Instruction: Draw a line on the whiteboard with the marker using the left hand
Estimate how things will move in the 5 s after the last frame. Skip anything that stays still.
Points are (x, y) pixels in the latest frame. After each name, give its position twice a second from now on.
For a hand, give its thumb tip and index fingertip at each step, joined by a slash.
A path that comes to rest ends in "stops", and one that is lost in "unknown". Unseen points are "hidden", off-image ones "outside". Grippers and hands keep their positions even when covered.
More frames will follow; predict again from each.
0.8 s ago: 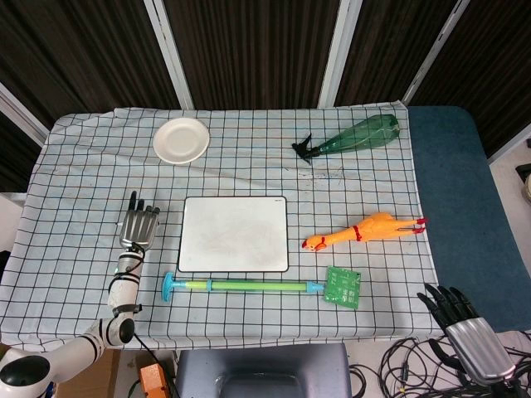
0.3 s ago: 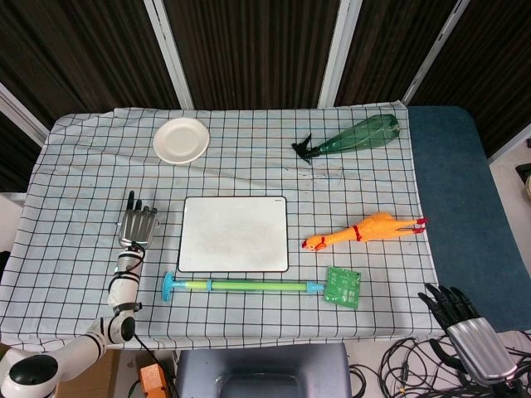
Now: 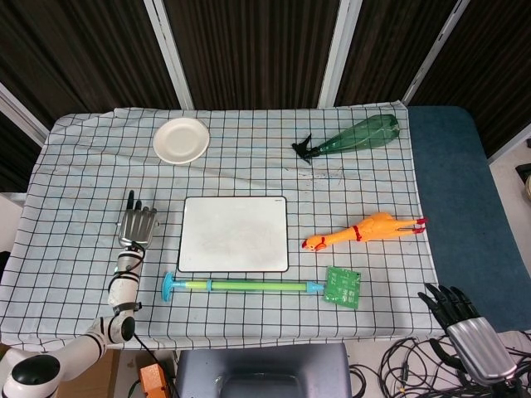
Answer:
green and white marker: (139, 223) (136, 226) (172, 233) (213, 240) (231, 241) (229, 239) (228, 240) (224, 239) (218, 239) (212, 237) (194, 231)
left robot hand: (149, 226)/(154, 211) (148, 227)/(152, 212) (184, 233)/(185, 223) (224, 242)/(223, 233) (240, 243)/(239, 234) (238, 240)/(238, 232) (238, 240)/(237, 232) (234, 240)/(232, 232) (227, 240)/(226, 231) (223, 238)/(221, 230) (204, 235)/(203, 225)

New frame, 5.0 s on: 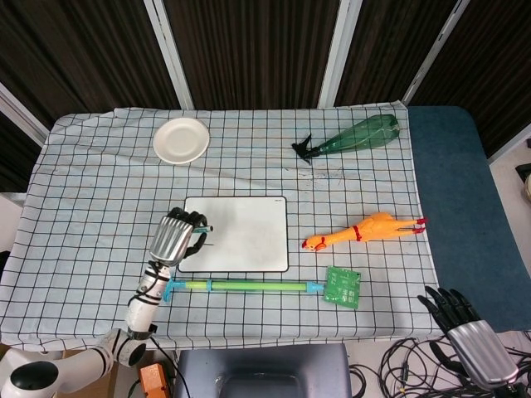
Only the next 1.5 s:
green and white marker: (194, 231) (144, 227) (140, 222) (142, 221)
left robot hand: (204, 235)/(203, 225) (156, 230)/(156, 218) (151, 234)/(155, 209) (129, 282)/(132, 242)

